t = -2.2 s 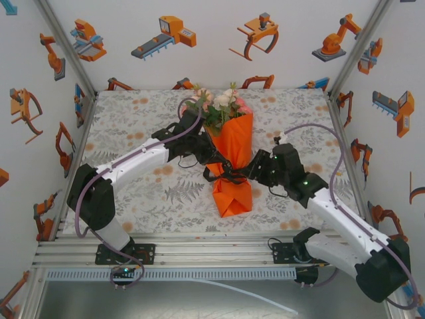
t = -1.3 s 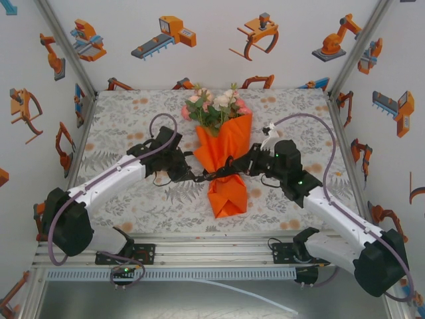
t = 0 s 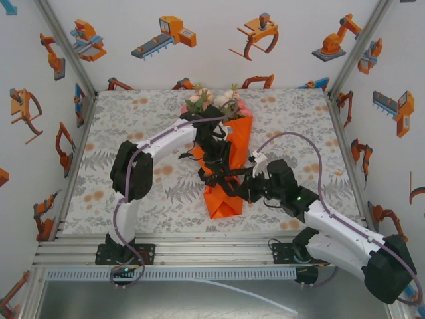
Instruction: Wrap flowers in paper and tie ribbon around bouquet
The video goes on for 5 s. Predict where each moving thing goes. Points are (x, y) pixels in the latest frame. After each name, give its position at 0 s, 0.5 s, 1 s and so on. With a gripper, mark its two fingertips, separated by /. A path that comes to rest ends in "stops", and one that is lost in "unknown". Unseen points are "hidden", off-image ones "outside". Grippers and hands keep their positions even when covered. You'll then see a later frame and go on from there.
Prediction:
black printed ribbon: (217, 176) (219, 172) (214, 171) (211, 171) (208, 172) (207, 175) (209, 178) stops
robot's left gripper: (224, 165)/(231, 165) (230, 159)/(230, 159) (225, 154)/(225, 154) (217, 156)/(217, 156) (211, 158)/(211, 158) (208, 163)/(208, 163) (199, 161)/(207, 160) (225, 153)/(230, 154) (216, 165)/(224, 167) (217, 169)/(219, 170) (220, 157)/(220, 157)
robot's right gripper: (234, 182)/(234, 182) (235, 175)/(241, 173) (232, 170)/(239, 169) (216, 171)/(224, 168) (216, 169)/(224, 167) (221, 171)/(221, 171) (221, 175)/(221, 175) stops

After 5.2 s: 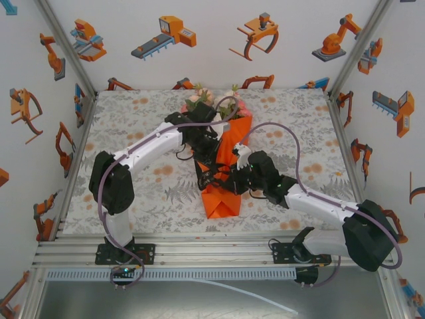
robot's left gripper: (219, 159)/(219, 159) (209, 157)/(214, 159) (197, 146)/(204, 147) (220, 161)/(223, 162) (211, 164)/(221, 168) (211, 157)/(218, 159) (212, 164)/(217, 165) (214, 160)/(218, 161) (218, 157)/(218, 157) stops
robot's right gripper: (222, 176)/(222, 176) (218, 169)/(218, 169) (221, 177)/(221, 177) (221, 181)/(221, 181) (221, 181)/(221, 181) (221, 181)/(221, 181) (221, 181)/(221, 181) (221, 180)/(221, 180) (221, 180)/(221, 180) (222, 170)/(222, 170) (214, 161)/(214, 161)

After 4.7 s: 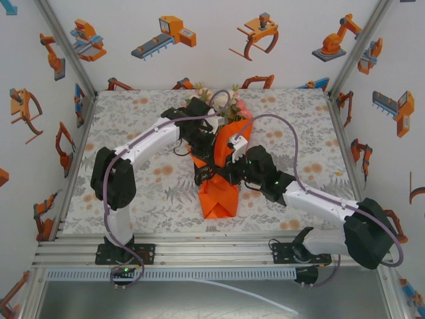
robot's left gripper: (217, 155)/(217, 155) (217, 155)/(217, 155) (216, 155)/(216, 155) (215, 151)/(215, 151) (214, 150)/(216, 149) (203, 133)/(207, 132) (220, 142)/(222, 142) (216, 161)/(219, 161) (215, 164)/(221, 163) (216, 159)/(222, 158) (217, 158)/(222, 156)
robot's right gripper: (217, 162)/(217, 162) (213, 161)/(216, 159) (207, 161)/(213, 158) (208, 158)/(211, 157) (215, 155)/(215, 155) (216, 161)/(216, 161) (215, 162)/(215, 162) (217, 162)/(217, 162) (219, 162)/(219, 162) stops

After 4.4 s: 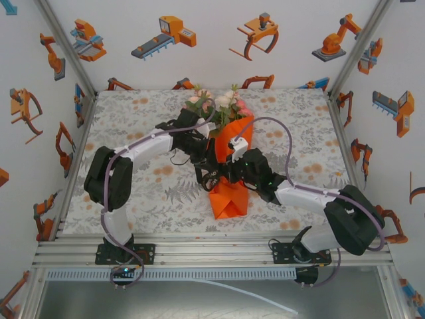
robot's left gripper: (215, 160)/(221, 160) (218, 158)/(223, 156) (218, 160)/(222, 158) (217, 161)/(222, 160) (220, 160)/(223, 159) (218, 157)/(218, 157) (218, 155)/(218, 155) (206, 148)/(213, 148) (218, 161)/(220, 162) (216, 161)/(216, 161) (218, 152)/(218, 152)
robot's right gripper: (220, 161)/(220, 161) (221, 160)/(224, 158) (221, 162)/(223, 161) (221, 164)/(223, 163) (221, 164)/(224, 163) (223, 165)/(229, 162) (228, 169)/(231, 168) (228, 170)/(228, 170) (231, 181)/(231, 181) (236, 178)/(236, 178) (231, 167)/(231, 167)

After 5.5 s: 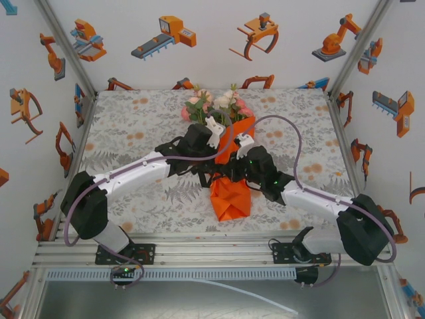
robot's left gripper: (217, 152)/(217, 152) (206, 158)/(213, 162) (227, 149)/(233, 154) (226, 154)/(231, 160) (228, 161)/(231, 165) (223, 163)/(227, 166) (219, 164)/(219, 164) (226, 159)/(226, 159) (226, 158)/(226, 158) (227, 154)/(227, 154) (227, 154)/(227, 154)
robot's right gripper: (223, 159)/(223, 159) (227, 166)/(227, 166) (227, 184)/(227, 184) (228, 187)/(228, 187) (228, 187)/(228, 187) (229, 187)/(229, 187) (229, 187)/(229, 187) (230, 184)/(230, 184) (225, 169)/(226, 168) (221, 164)/(228, 161) (219, 161)/(224, 159)

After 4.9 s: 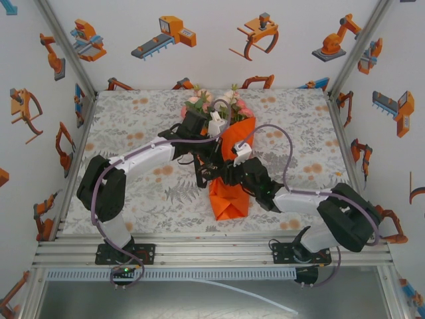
black printed ribbon: (210, 173) (213, 174) (216, 176) (217, 177) (216, 179) (216, 181) stops
robot's left gripper: (228, 154)/(228, 154) (223, 153)/(223, 153) (227, 173)/(231, 174) (213, 155)/(221, 162) (213, 156)/(217, 159) (221, 158)/(226, 162) (224, 166)/(228, 169) (223, 166)/(225, 167) stops
robot's right gripper: (220, 162)/(226, 160) (223, 158)/(223, 158) (227, 161)/(227, 161) (226, 167)/(226, 167) (226, 169)/(226, 169) (225, 170)/(225, 170) (225, 170)/(225, 170) (225, 171)/(225, 171) (226, 175)/(226, 175) (228, 181)/(232, 176) (232, 160)/(238, 158)

